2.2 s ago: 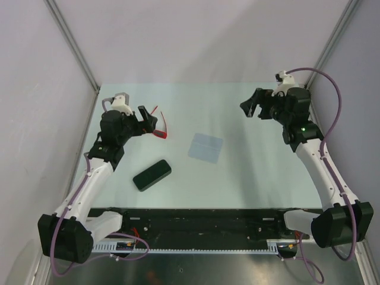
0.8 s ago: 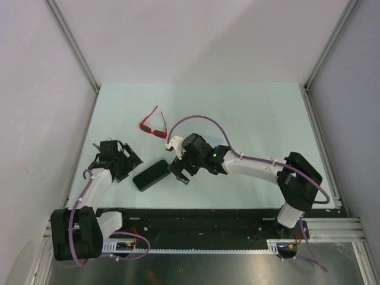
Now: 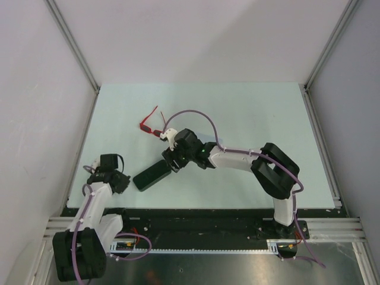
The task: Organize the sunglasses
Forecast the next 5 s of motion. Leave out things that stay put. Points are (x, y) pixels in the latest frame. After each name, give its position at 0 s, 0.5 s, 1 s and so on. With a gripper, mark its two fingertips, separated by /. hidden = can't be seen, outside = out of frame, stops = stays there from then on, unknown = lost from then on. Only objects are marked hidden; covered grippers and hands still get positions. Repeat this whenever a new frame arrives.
dark green glasses case: (152, 175) (155, 175) (160, 171) (164, 165) (165, 164) (165, 164) (166, 163) (166, 158) (172, 121) (180, 91) (180, 94)
robot's left gripper: (126, 185)/(126, 184) (133, 184)/(134, 182) (137, 176)/(140, 174) (143, 155)/(148, 151) (133, 154)/(146, 143) (121, 153)/(136, 141) (118, 153)/(133, 140) (118, 143)/(133, 131) (129, 110)/(142, 108) (162, 104)/(170, 115) (170, 94)/(173, 112)
robot's right gripper: (169, 166)/(176, 158) (166, 167)/(173, 160) (171, 170)/(177, 165) (176, 179)/(186, 169) (165, 167)/(175, 151) (167, 175)/(174, 158) (169, 171)/(174, 160) (169, 165)/(175, 154) (173, 118)/(184, 111) (181, 100)/(186, 94) (186, 109)/(186, 99)

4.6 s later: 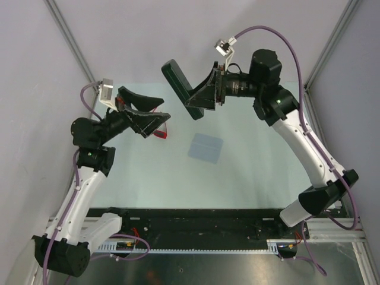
dark green glasses case: (183, 90) (178, 96) (177, 98) (178, 98) (183, 95) (181, 98) (179, 101) (176, 106) (177, 111) (179, 116) (182, 119)
robot's left gripper: (164, 100)/(169, 113) (173, 94)/(175, 112) (174, 93)/(176, 108) (175, 90)/(177, 104) (173, 90)/(176, 103) (176, 94)/(177, 110) (175, 94)/(176, 111) (175, 95)/(176, 111) (177, 100)/(177, 114) (178, 109)/(175, 129) (180, 112)/(176, 132)
robot's right gripper: (185, 102)/(188, 95) (184, 110)/(184, 100) (179, 113)/(181, 103) (179, 111)/(181, 101) (187, 109)/(189, 99) (184, 113)/(185, 102) (182, 116)/(183, 105) (179, 122)/(180, 111) (183, 123)/(181, 112) (191, 127)/(185, 116) (196, 123)/(191, 114)

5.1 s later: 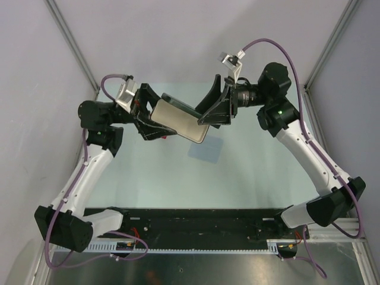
dark green glasses case: (183, 118) (197, 110) (216, 112) (236, 127) (240, 136) (239, 138) stops
robot's left gripper: (180, 112)/(177, 131) (172, 91)/(174, 109) (149, 88)/(156, 93) (176, 117)/(181, 119) (180, 125)/(185, 124) (180, 127)/(186, 125) (185, 129)/(190, 127) (206, 130)/(212, 130) (224, 136)/(232, 136) (225, 136)/(233, 136) (201, 126)/(212, 126)
robot's right gripper: (198, 120)/(194, 111) (201, 109)/(203, 104) (219, 113)/(227, 113) (242, 123)/(249, 127) (241, 134)/(247, 138) (241, 134)/(248, 137) (243, 133)/(250, 137) (242, 132)/(248, 137) (241, 132)/(248, 138) (246, 127)/(256, 133) (235, 110)/(247, 111)

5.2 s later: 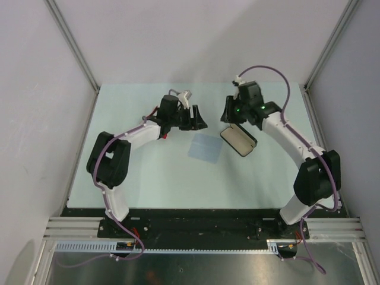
robot's left gripper: (196, 126)/(207, 126) (188, 135)/(199, 135) (191, 134)/(198, 133) (194, 134)/(200, 134) (196, 134)/(200, 134) (198, 135)/(200, 135) (198, 135)/(198, 135) (196, 137)/(196, 137) (194, 140)/(194, 140) (195, 139)/(195, 139) (194, 142)/(194, 142)
robot's right gripper: (223, 119)/(228, 119) (214, 135)/(223, 137) (216, 141)/(222, 142) (219, 141)/(225, 142) (219, 140)/(224, 141) (221, 140)/(222, 140) (221, 140)/(221, 140) (219, 144)/(219, 144) (219, 142)/(219, 142) (217, 143)/(217, 143) (216, 145)/(216, 145)

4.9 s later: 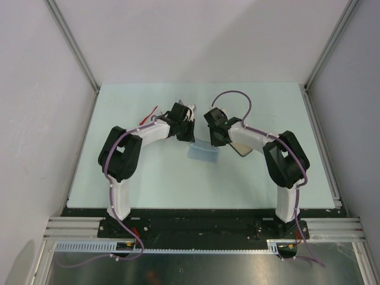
robot's left gripper: (194, 141)/(194, 141) (194, 144)/(194, 144) (190, 146)/(197, 147) (189, 138)/(198, 139) (190, 138)/(198, 138) (189, 137)/(197, 138) (188, 137)/(196, 137) (186, 138)/(194, 138) (185, 140)/(195, 140) (182, 138)/(193, 137) (179, 140)/(190, 139)
robot's right gripper: (217, 145)/(217, 145) (215, 148)/(215, 148) (214, 149)/(217, 149) (212, 145)/(217, 144) (211, 146)/(211, 146) (208, 142)/(208, 142) (205, 146)/(205, 146) (203, 151)/(203, 151) (208, 148)/(214, 148) (218, 135)/(229, 134) (213, 129)/(223, 127)

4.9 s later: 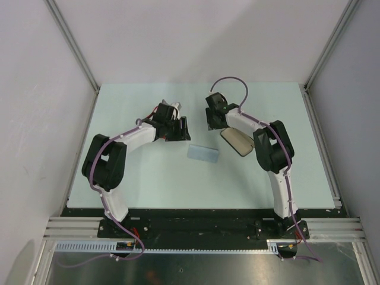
dark green glasses case: (239, 139) (239, 139) (238, 135) (234, 128) (234, 128) (229, 129) (221, 132) stops
robot's left gripper: (179, 139)/(190, 139) (179, 140)/(189, 140) (178, 141)/(189, 140) (179, 142)/(189, 141) (179, 142)/(190, 141) (174, 141)/(185, 140) (171, 144)/(183, 143) (170, 145)/(182, 143) (177, 152)/(188, 149) (181, 153)/(190, 150) (184, 150)/(192, 148)
robot's right gripper: (213, 128)/(223, 127) (214, 131)/(223, 130) (215, 133)/(221, 132) (214, 138)/(221, 138) (214, 137)/(223, 136) (206, 137)/(215, 135) (195, 137)/(205, 136) (197, 133)/(212, 131) (212, 151)/(225, 151) (215, 155)/(222, 157) (214, 153)/(218, 154)

